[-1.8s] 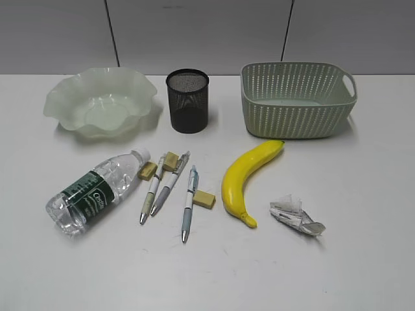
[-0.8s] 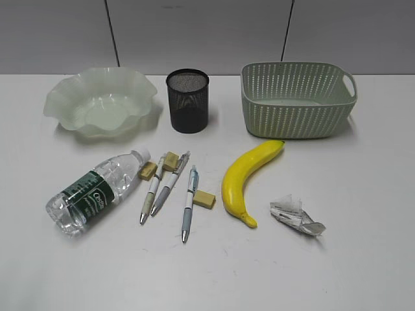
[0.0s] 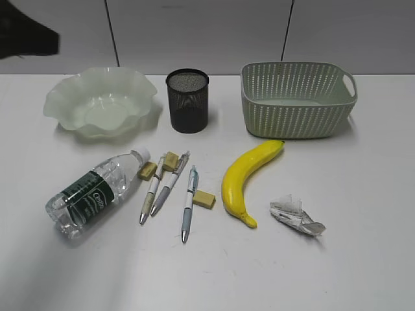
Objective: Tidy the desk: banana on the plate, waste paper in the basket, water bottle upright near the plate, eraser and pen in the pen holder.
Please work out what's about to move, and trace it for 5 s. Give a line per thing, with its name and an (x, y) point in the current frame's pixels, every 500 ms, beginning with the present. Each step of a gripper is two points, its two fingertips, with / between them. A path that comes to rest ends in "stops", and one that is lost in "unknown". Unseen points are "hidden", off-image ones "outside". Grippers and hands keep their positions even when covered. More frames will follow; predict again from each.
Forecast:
yellow banana: (243, 176) (243, 176) (243, 176) (235, 144) (224, 103) (214, 61) (185, 61) (149, 77) (113, 94) (102, 99) (102, 99)
pen with blue grip: (189, 204) (189, 204) (189, 204) (186, 204) (181, 204) (177, 205) stops
tan eraser: (204, 199) (204, 199) (204, 199) (202, 199) (199, 198) (196, 198) stops
robot's left gripper: (32, 45)/(57, 46) (191, 102)/(213, 111) (232, 141)/(253, 155) (233, 163)/(256, 181) (238, 163)/(252, 173) (238, 77)/(254, 87) (98, 24)/(115, 32) (85, 70)/(101, 73) (73, 55)/(102, 59) outside outside

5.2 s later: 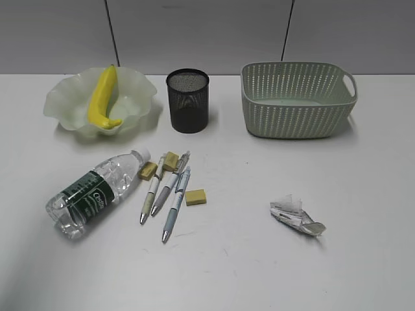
crumpled waste paper: (296, 217) (296, 217) (296, 217) (296, 217) (296, 217) (297, 220) (301, 106) (293, 68) (288, 77) (284, 91) (281, 104)
robot's right gripper: outside outside outside (374, 162)/(396, 131) (290, 207)/(312, 183) (285, 229)/(297, 218) (288, 117)/(293, 113) (289, 59)/(295, 56) (276, 72)/(307, 58) (364, 93)/(399, 82) outside

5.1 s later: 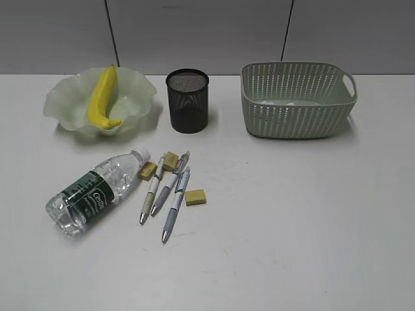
water bottle with green label: (96, 192) (96, 192) (96, 192) (96, 192) (95, 192) (95, 192) (87, 193) (80, 153) (61, 148) (59, 127) (88, 136)
robot's left gripper: outside outside outside outside/(8, 147) (87, 146)/(115, 159) (102, 166)/(127, 180) (97, 178)/(118, 191) (91, 139)/(116, 151) (55, 127)/(87, 136) (48, 106)/(81, 112) (80, 119)/(110, 124)

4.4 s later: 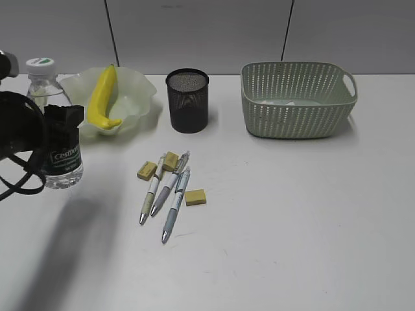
water bottle with green label: (55, 126) (88, 134) (91, 149) (88, 148) stops
robot's left gripper: (46, 105)/(79, 112) (79, 115)/(109, 121) (83, 126)/(113, 132) (69, 90)/(106, 98) (7, 52)/(51, 58) outside outside stops
robot's right gripper: outside outside outside outside outside outside outside outside (229, 84)/(256, 73) (158, 158)/(189, 156) (162, 209)/(191, 210)

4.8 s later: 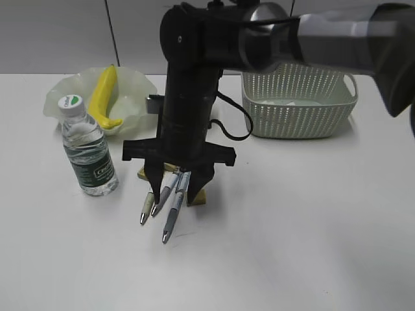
pen with blue grip: (176, 205) (176, 205) (176, 205) (176, 205) (176, 203) (175, 102) (174, 15) (179, 33) (182, 57) (182, 73) (182, 89)
robot's right gripper: (157, 197)/(186, 198) (164, 216)/(192, 218) (159, 216)/(186, 217) (163, 220)/(180, 221) (169, 221)/(175, 221) (163, 105)/(170, 104) (175, 28)/(181, 27) (183, 53)/(188, 52) (185, 71)/(189, 70) (181, 79)/(202, 75) (192, 64)/(217, 59)

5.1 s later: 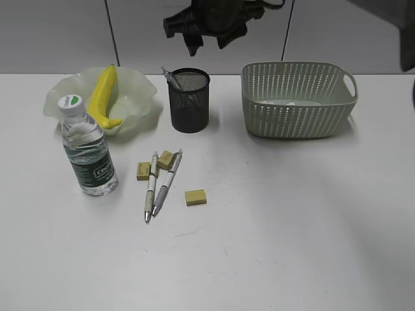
pen with beige grip: (151, 187) (151, 187) (151, 187) (151, 187) (151, 187) (151, 187) (151, 187) (151, 187) (151, 187) (151, 187) (142, 186)
robot's left gripper: outside outside outside outside outside (67, 161)/(94, 168) (136, 183)/(164, 181) (149, 170)/(175, 170) (153, 163)/(173, 168) (157, 177)/(175, 185) (162, 181)/(179, 187)
robot's right gripper: (192, 50)/(219, 44) outside (349, 7)/outside outside outside stops

